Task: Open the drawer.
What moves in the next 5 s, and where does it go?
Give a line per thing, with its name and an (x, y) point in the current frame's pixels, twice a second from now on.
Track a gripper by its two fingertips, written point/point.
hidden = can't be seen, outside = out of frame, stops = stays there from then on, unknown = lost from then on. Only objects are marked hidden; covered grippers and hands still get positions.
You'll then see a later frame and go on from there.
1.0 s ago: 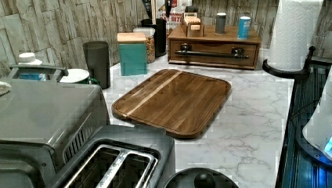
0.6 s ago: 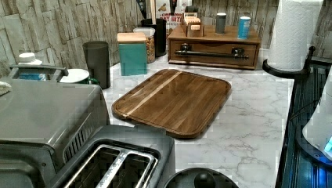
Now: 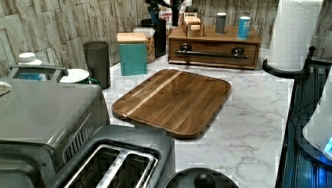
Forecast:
robot gripper: (155, 24)/(175, 26) (170, 31)/(183, 29) (185, 38)/(191, 31) (193, 41)/(196, 33) (195, 41)/(198, 34) (198, 47)/(202, 39) (199, 58)/(203, 49) (202, 62)/(205, 53) (204, 66)/(207, 56) (205, 70)/(208, 60) (202, 76)/(205, 66)

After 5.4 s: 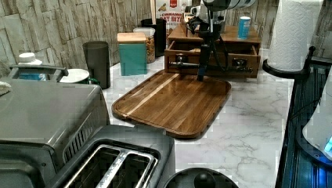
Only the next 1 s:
robot gripper: (200, 81)/(203, 70) (201, 88)/(205, 77) (201, 89)/(205, 78)

